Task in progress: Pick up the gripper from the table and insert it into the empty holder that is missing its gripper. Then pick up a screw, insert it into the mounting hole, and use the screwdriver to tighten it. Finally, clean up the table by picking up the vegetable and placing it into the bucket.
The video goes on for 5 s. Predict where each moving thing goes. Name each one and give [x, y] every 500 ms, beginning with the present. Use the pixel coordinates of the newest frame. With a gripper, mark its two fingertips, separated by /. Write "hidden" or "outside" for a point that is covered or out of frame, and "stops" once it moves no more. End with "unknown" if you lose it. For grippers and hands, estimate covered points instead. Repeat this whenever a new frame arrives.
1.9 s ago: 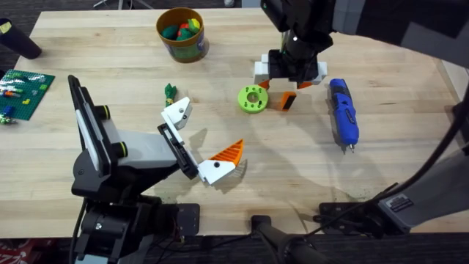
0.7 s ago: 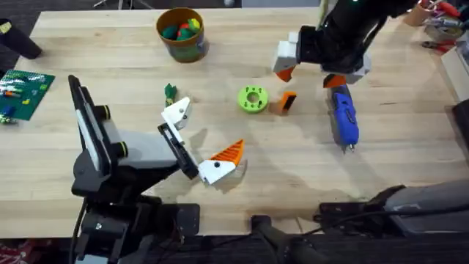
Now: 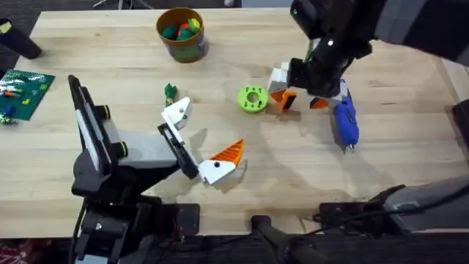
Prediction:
orange gripper finger with black pad: [287, 100] [287, 100] [287, 101] [287, 102] [287, 104] [290, 94] [286, 75] [269, 54] [252, 32] [247, 45] [242, 57]
robot's right gripper: [280, 98]/[310, 104] [280, 100]/[301, 103] [280, 97]/[296, 99] [286, 98]/[293, 98] [290, 98]/[290, 98] [296, 89]/[296, 89] [292, 66]/[292, 66] [284, 36]/[284, 36] [264, 32]/[264, 32] [253, 43]/[253, 43] [251, 57]/[251, 57]

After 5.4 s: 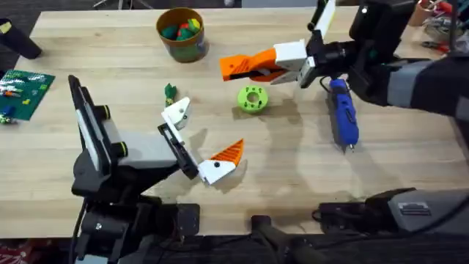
orange gripper finger with black pad: [237, 67] [231, 82] [223, 95] [215, 104] [215, 111] [209, 118] [204, 118] [203, 117] stops
robot's right gripper: [251, 67]/[251, 67] [248, 79]/[248, 79] [239, 91]/[239, 91] [230, 100]/[230, 100] [229, 108]/[229, 108] [224, 115]/[224, 115] [219, 112]/[219, 112] stops

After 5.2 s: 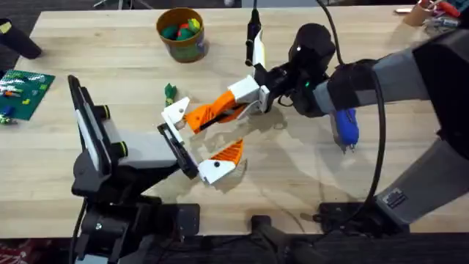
orange gripper finger with black pad: [200, 117] [199, 115] [197, 114] [195, 112] stops
robot's right gripper: [215, 112]/[215, 112] [214, 110]/[214, 110] [211, 111]/[211, 111] [207, 109]/[207, 109] [204, 105]/[204, 105] [198, 107]/[198, 107] [198, 107]/[198, 107] [198, 107]/[198, 107] [194, 95]/[202, 116] [194, 95]/[202, 116] [218, 67]/[221, 86]

